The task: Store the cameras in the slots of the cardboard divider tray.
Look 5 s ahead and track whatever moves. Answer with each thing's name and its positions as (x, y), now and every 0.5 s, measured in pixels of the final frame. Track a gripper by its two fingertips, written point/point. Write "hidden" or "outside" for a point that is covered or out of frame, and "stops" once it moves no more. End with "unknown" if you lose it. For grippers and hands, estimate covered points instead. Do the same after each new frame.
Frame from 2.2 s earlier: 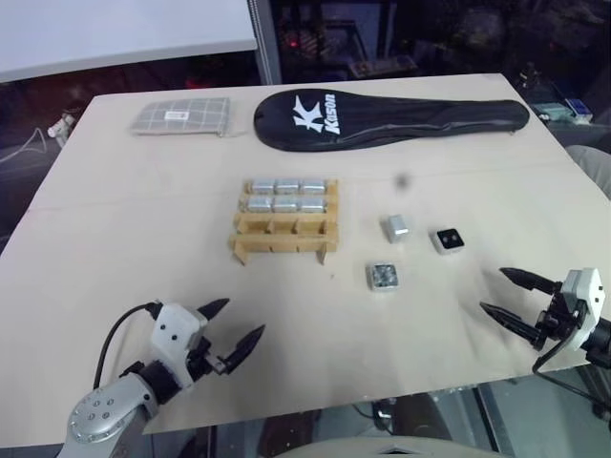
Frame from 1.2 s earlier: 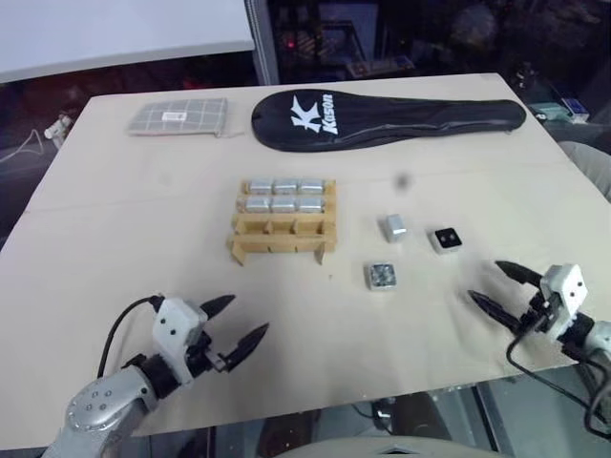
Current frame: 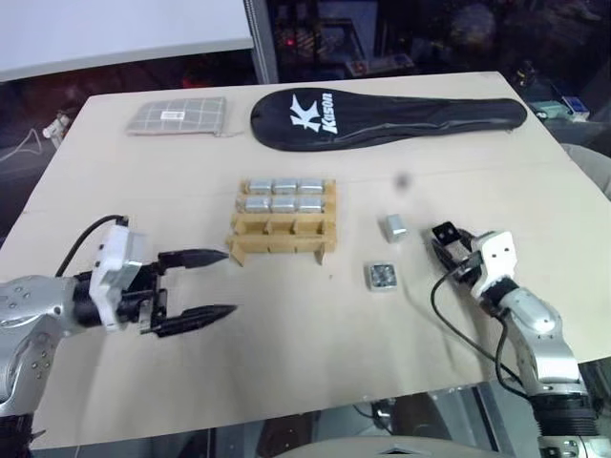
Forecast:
silver camera with black face: (446, 236) (381, 227) (312, 233) (298, 235) (281, 224) (259, 204) (260, 207) (252, 213) (254, 215) (255, 219) (255, 223)
left gripper: (229, 256)/(238, 306) (253, 227)/(269, 265) (278, 216)/(297, 246) (291, 221)/(300, 235) (274, 211)/(283, 225) (253, 191)/(262, 207) (256, 195)/(264, 212) (248, 201)/(256, 217) (251, 202)/(259, 219) (256, 205)/(261, 228) (255, 189)/(259, 221)
right gripper: (456, 229)/(432, 240) (384, 212)/(373, 236) (306, 214)/(310, 244) (290, 214)/(299, 254) (349, 220)/(352, 273) (447, 260)/(443, 309) (464, 274)/(460, 323) (467, 276)/(462, 325) (471, 273)/(464, 323) (471, 272)/(464, 321) (470, 269)/(462, 318)

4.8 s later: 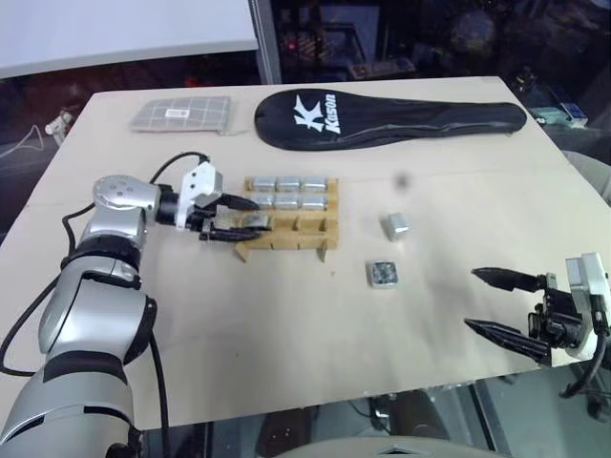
silver camera with black face: (256, 222) (253, 224) (251, 225) (252, 224) (250, 225) (242, 227) (243, 225) (243, 225) (246, 225) stops
small silver camera: (398, 226) (394, 226) (393, 226) (394, 226) (375, 219) (289, 200) (260, 218) (271, 220) (275, 223) stops
silver camera with patterned face: (384, 275) (381, 275) (380, 274) (381, 274) (379, 274) (373, 274) (377, 274) (377, 274) (379, 274) (381, 274) (374, 266)
cardboard divider tray: (287, 218) (284, 218) (282, 219) (283, 218) (281, 218) (273, 219) (275, 219) (275, 219) (278, 218) stops
left gripper: (260, 207)/(262, 235) (249, 162)/(256, 201) (227, 218)/(219, 267) (210, 229)/(216, 279) (201, 216)/(209, 267) (173, 186)/(187, 236) (167, 202)/(178, 250) (169, 202)/(179, 249) (177, 201)/(185, 248) (196, 197)/(201, 244) (221, 194)/(223, 238)
right gripper: (471, 271)/(463, 321) (468, 267)/(459, 315) (414, 217)/(386, 244) (406, 218)/(373, 231) (380, 210)/(367, 221) (284, 187)/(281, 207) (257, 206)/(254, 224) (269, 206)/(266, 227) (303, 214)/(299, 247) (365, 239)/(360, 277) (380, 246)/(375, 283)

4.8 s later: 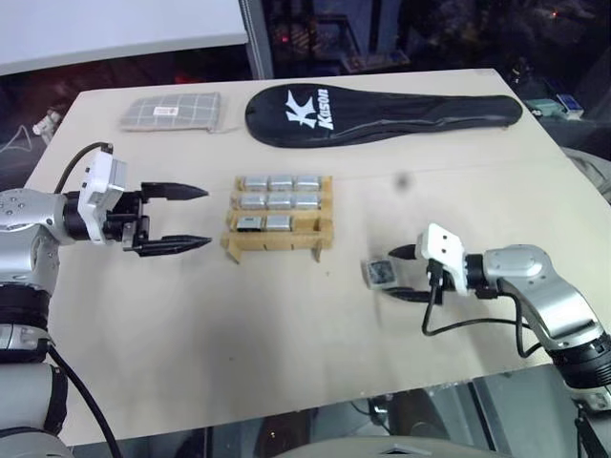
silver camera with patterned face: (381, 274) (364, 255) (347, 236) (324, 222) (311, 212) (309, 207) (315, 204) (313, 201) (312, 206) (311, 210) (311, 219)
left gripper: (209, 194)/(212, 239) (238, 194)/(240, 235) (266, 194)/(268, 230) (299, 186)/(304, 213) (306, 189)/(311, 205) (312, 189)/(318, 202) (321, 188)/(326, 204) (321, 187)/(325, 204) (320, 192)/(324, 210) (320, 197)/(322, 215) (310, 196)/(314, 226)
right gripper: (388, 253)/(382, 291) (369, 236)/(365, 272) (349, 219)/(348, 252) (326, 203)/(327, 237) (311, 191)/(316, 226) (336, 202)/(339, 239) (416, 242)/(407, 284) (465, 258)/(451, 304) (470, 260)/(455, 307) (475, 261)/(460, 310) (474, 261)/(459, 310)

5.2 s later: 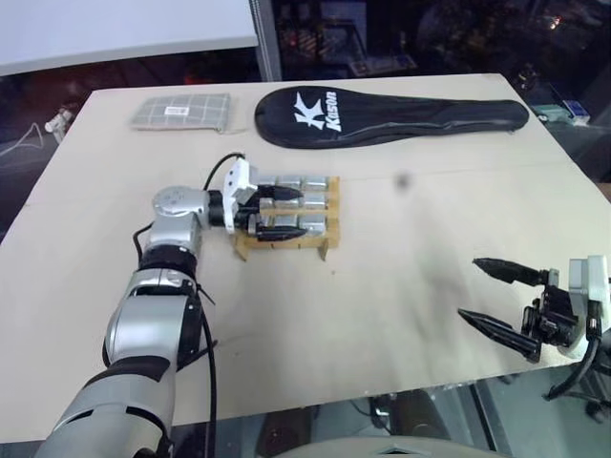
left gripper: (304, 195)/(308, 231) (315, 199)/(314, 240) (317, 207)/(317, 234) (319, 217)/(318, 228) (325, 199)/(319, 235) (320, 195)/(312, 230) (318, 202)/(304, 236) (318, 174)/(314, 209) (238, 184)/(247, 211) (212, 214)/(229, 240) (205, 218)/(223, 247)
right gripper: (473, 260)/(457, 310) (472, 261)/(456, 309) (472, 261)/(455, 308) (470, 263)/(455, 311) (469, 260)/(453, 309) (466, 263)/(449, 311) (467, 264)/(449, 311) (465, 260)/(447, 308) (407, 207)/(379, 248) (322, 195)/(302, 237) (313, 204)/(297, 244)

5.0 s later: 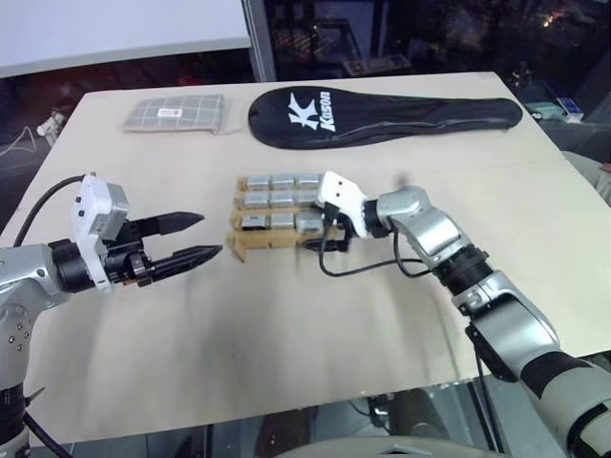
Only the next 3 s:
silver camera with patterned face: (308, 222) (306, 210) (304, 217) (301, 224) (295, 198) (302, 210) (304, 212)
right gripper: (313, 204)/(297, 244) (305, 201)/(299, 219) (297, 208)/(297, 226) (289, 214)/(296, 233) (288, 185)/(290, 206) (297, 196)/(299, 217) (300, 199)/(300, 220)

